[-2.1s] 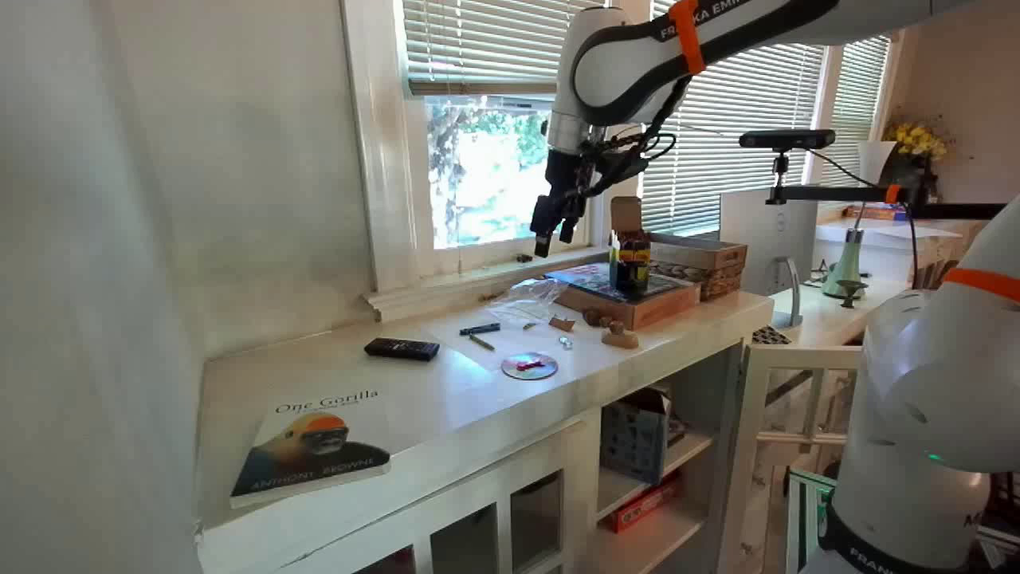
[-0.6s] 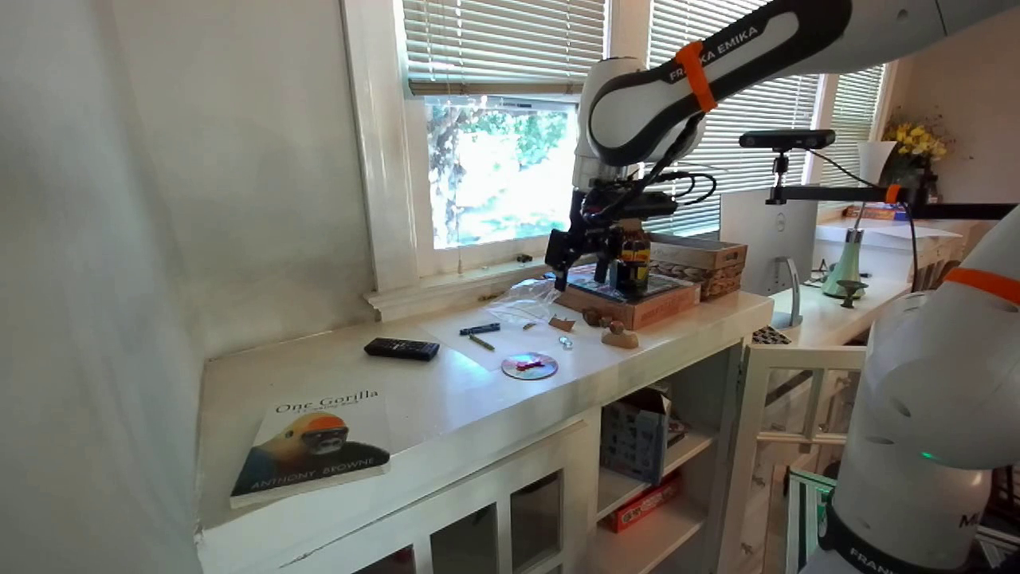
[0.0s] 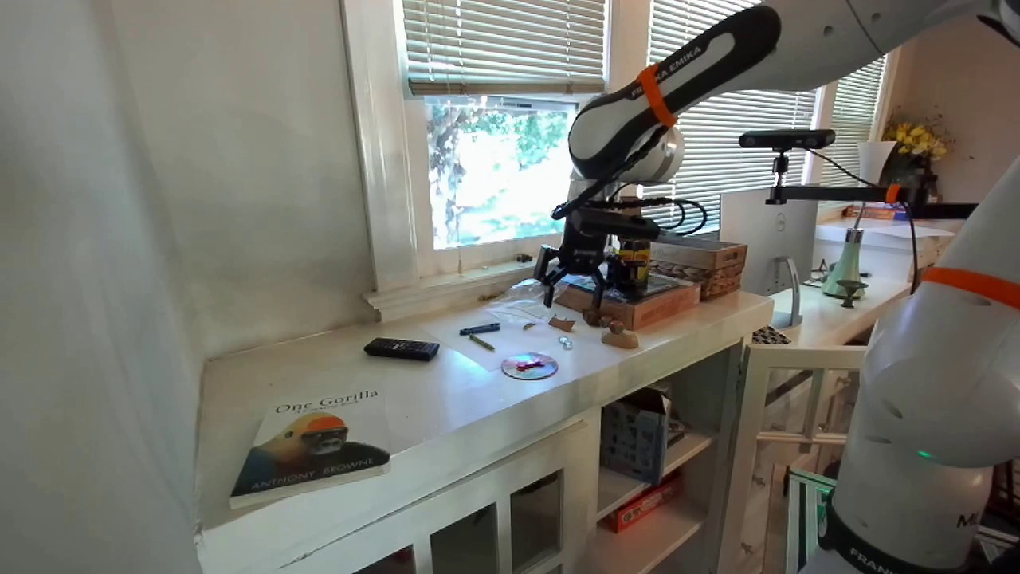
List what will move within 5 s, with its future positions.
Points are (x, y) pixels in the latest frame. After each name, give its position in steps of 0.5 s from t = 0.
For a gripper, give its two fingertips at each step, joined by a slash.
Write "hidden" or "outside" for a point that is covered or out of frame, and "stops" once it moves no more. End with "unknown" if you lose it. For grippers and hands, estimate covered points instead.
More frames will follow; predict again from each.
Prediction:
small clear glass bead: (567, 346) (567, 346) (567, 346) (568, 346) (569, 344) (556, 328) (532, 300) (526, 307) (523, 307) (516, 312) (510, 322)
gripper: (594, 310)/(550, 308) (587, 330)/(544, 330) (584, 344)/(554, 345) (584, 343)/(558, 345) (575, 345)/(565, 346) (562, 319)/(552, 320) (535, 294)/(526, 295) (529, 309)/(520, 310) (529, 308)/(519, 308) (519, 310)/(509, 310) (515, 324)/(505, 322)

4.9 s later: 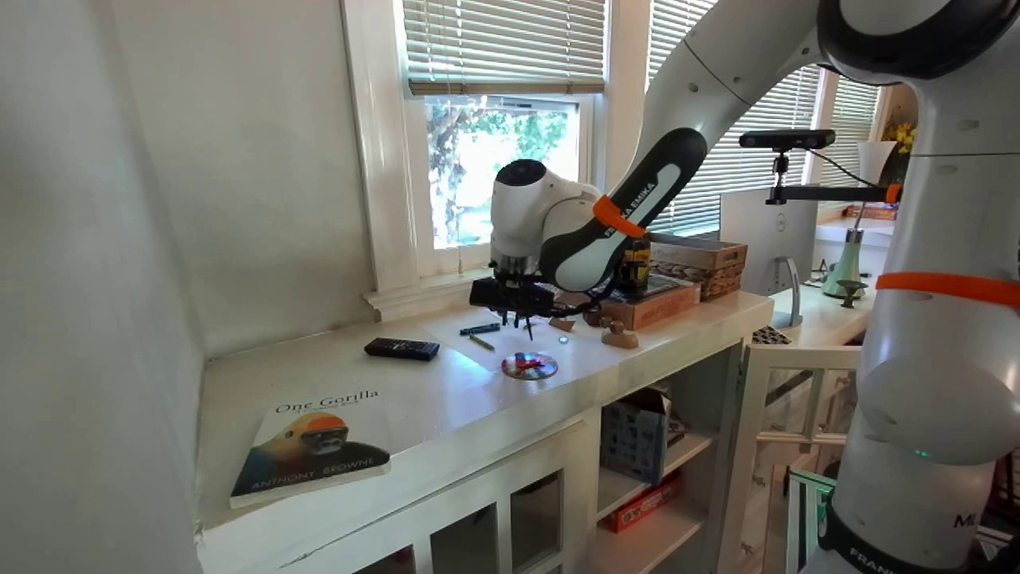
gripper: (515, 324)/(505, 322) (519, 320)/(510, 318) (526, 314)/(517, 312) (527, 294)/(519, 291) (528, 307)/(520, 305) (528, 309)/(520, 306) (535, 303)/(527, 301) (536, 307)/(516, 302) (534, 302)/(497, 293) (525, 306)/(484, 295) (554, 310)/(511, 302)

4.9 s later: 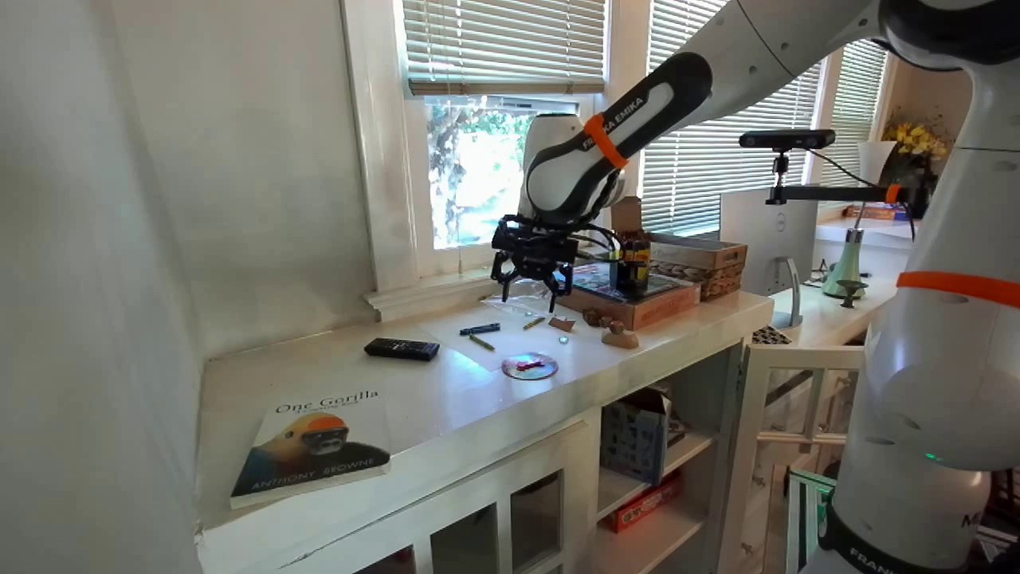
small teal glass bead: (563, 340) (563, 340) (563, 340) (563, 340) (563, 340) (563, 340) (563, 340) (563, 340) (558, 327) (548, 318) (537, 309)
gripper: (549, 310)/(506, 301) (577, 315)/(533, 310) (586, 324)/(542, 321) (590, 334)/(549, 331) (586, 339)/(554, 336) (578, 339)/(555, 337) (577, 339)/(551, 337) (571, 340)/(554, 339) (565, 332)/(555, 331) (543, 298)/(534, 297) (533, 301)/(523, 300)

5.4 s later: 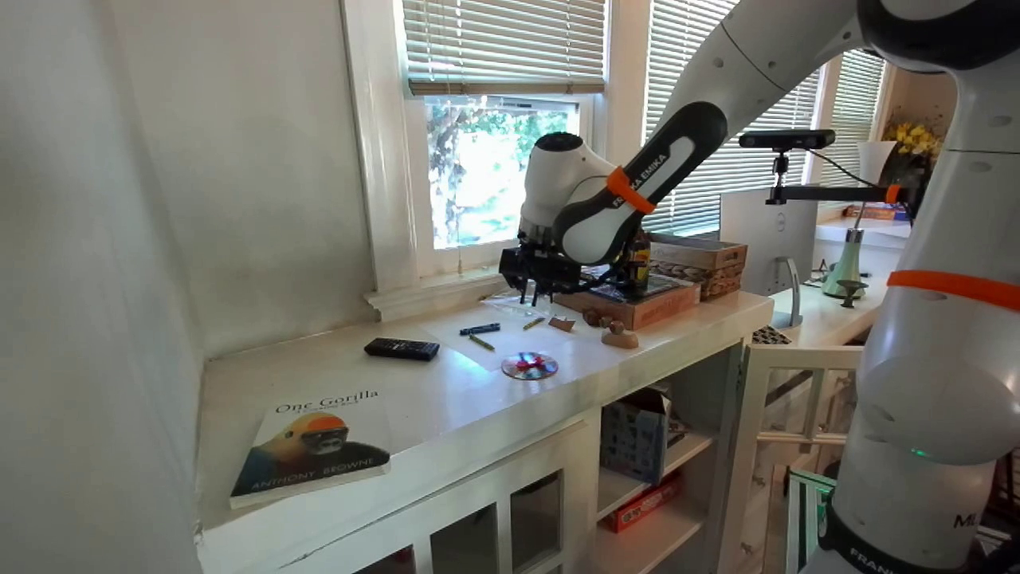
gripper: (532, 303)/(523, 301) (520, 306)/(510, 304) (517, 313)/(508, 311) (519, 315)/(510, 312) (524, 304)/(515, 301) (524, 307)/(516, 304) (528, 305)/(520, 302) (521, 313)/(513, 310) (531, 293)/(523, 291) (531, 290)/(520, 287) (526, 291)/(495, 282)

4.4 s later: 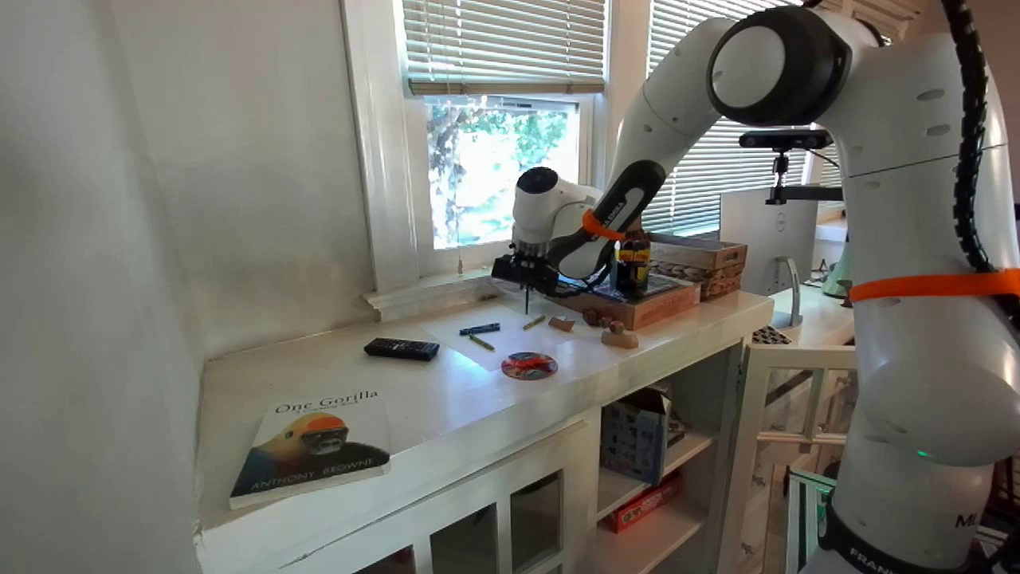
gripper: (531, 289)/(523, 286) (529, 290)/(502, 283) (510, 293)/(475, 282) (511, 260)/(475, 251) (522, 244)/(487, 240) (520, 245)/(484, 241) (513, 252)/(479, 251) (505, 255)/(472, 257) (501, 256)/(470, 260) (499, 261)/(471, 265) (495, 265)/(472, 269)

